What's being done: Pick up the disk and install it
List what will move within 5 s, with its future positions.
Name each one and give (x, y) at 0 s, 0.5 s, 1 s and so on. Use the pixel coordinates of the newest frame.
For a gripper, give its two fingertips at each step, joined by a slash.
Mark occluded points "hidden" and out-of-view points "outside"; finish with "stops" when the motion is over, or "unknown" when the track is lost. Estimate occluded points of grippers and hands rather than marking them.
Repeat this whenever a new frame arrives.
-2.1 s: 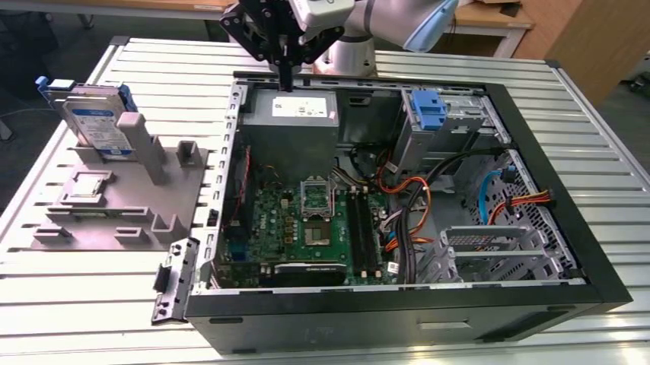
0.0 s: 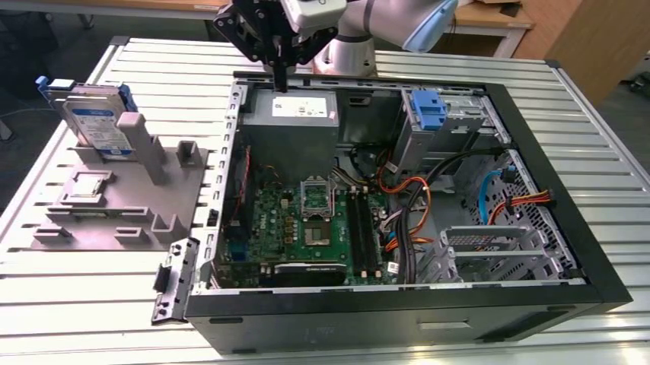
gripper: (284, 89)/(284, 89) (283, 89)/(283, 89) (283, 89)/(283, 89) (282, 89)/(282, 89) (281, 89)/(281, 89) (278, 89)/(278, 89) (275, 89)/(274, 89) stops

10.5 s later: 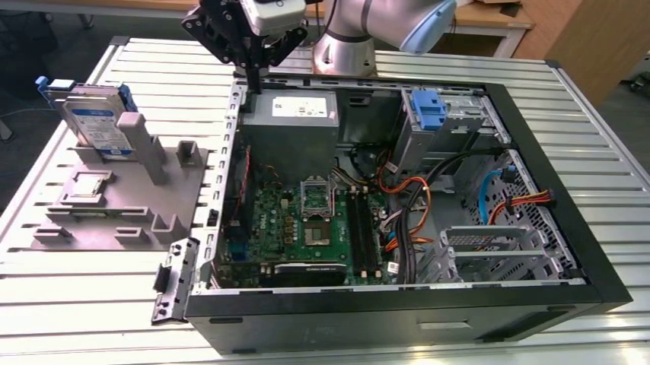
gripper: (259, 90)/(258, 90) (257, 90)/(257, 90) (257, 90)/(256, 90) (255, 90)/(255, 90) (254, 90)/(254, 90) (250, 91)/(250, 91) (248, 91)/(248, 91) (247, 91)/(247, 91) (242, 91)/(241, 91) (235, 90)/(235, 90) (233, 90)/(233, 90)

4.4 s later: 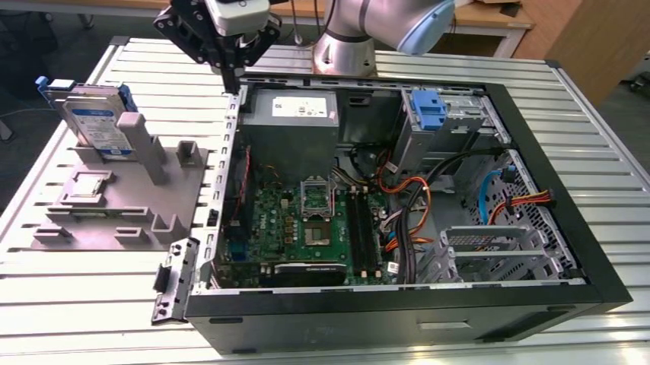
gripper: (237, 90)/(236, 90) (233, 90)/(233, 90) (232, 90)/(232, 90) (232, 90)/(231, 90) (230, 90)/(230, 90) (229, 90)/(229, 90) (227, 90)/(227, 90) (225, 90)/(225, 90) (222, 90)/(221, 90) (212, 88)/(212, 88) (201, 87)/(201, 87)

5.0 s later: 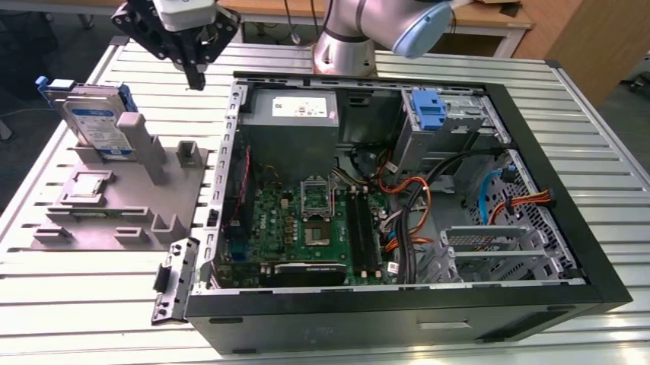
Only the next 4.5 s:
gripper: (201, 87)/(201, 87) (191, 86)/(191, 86) (182, 85)/(182, 85) (179, 84)/(179, 84) (178, 85)/(178, 85) (178, 85)/(178, 85) (174, 85)/(174, 85) (159, 84)/(159, 84) (143, 83)/(143, 83) (137, 83)/(137, 83)

